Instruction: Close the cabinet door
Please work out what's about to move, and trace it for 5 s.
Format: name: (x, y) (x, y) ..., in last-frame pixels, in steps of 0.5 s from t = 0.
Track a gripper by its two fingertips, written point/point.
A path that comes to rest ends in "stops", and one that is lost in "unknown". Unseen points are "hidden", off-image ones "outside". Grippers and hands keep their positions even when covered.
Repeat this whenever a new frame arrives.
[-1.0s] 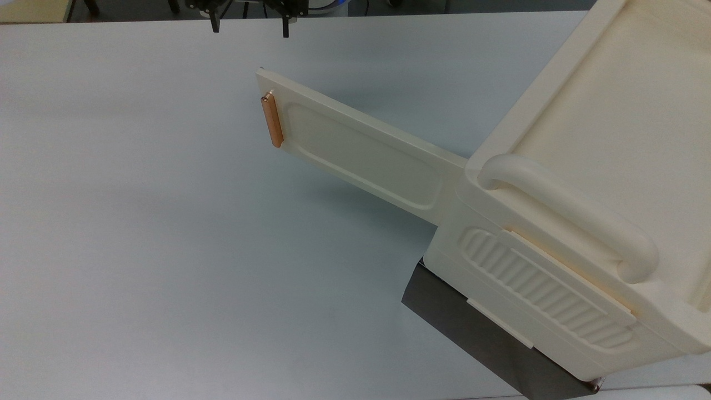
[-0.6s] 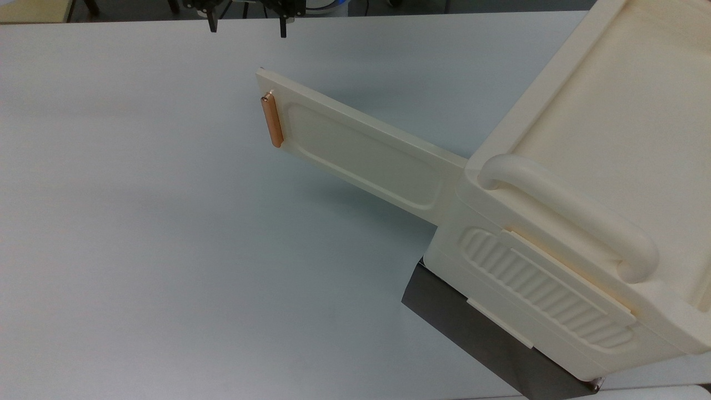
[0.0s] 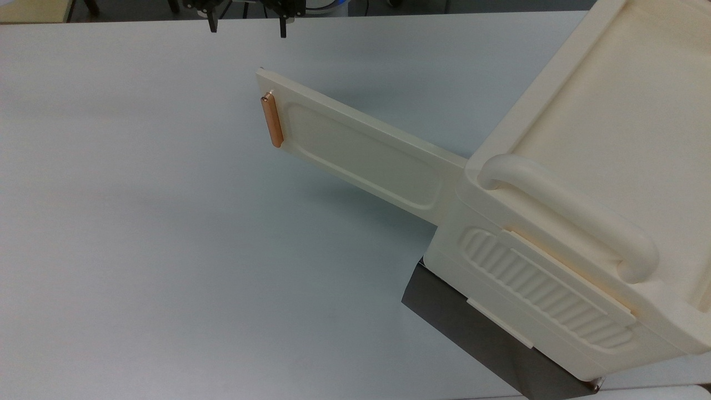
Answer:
cream cabinet door with copper handle: (362, 150) (362, 150) (362, 150) (362, 150) (362, 150) (364, 148) (382, 135) (427, 116) (491, 108) (527, 121) (527, 121)
gripper: (221, 37)/(283, 42) (244, 46)/(262, 47) (246, 52)/(250, 52) (240, 56)/(244, 56) (233, 68)/(235, 68) (269, 111)/(270, 111) (308, 99)/(309, 99) (378, 74)/(379, 73) (473, 48)/(474, 48) (511, 42)/(511, 42) (449, 68)/(449, 68)

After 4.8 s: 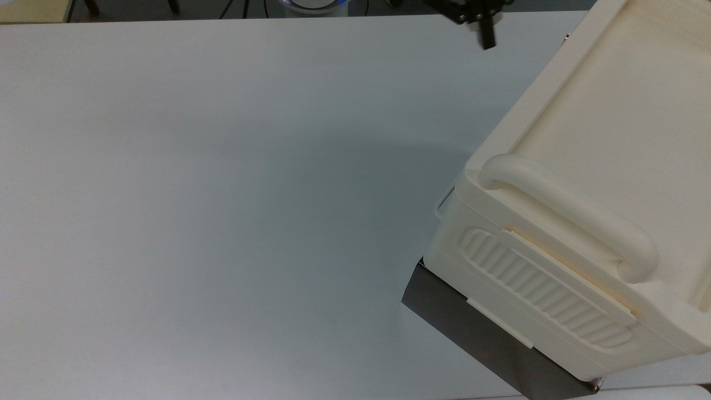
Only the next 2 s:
gripper: (489, 52)/(490, 52) (350, 78)/(351, 78) (270, 67)/(277, 67) (237, 61)/(284, 65) (225, 54)/(288, 60)

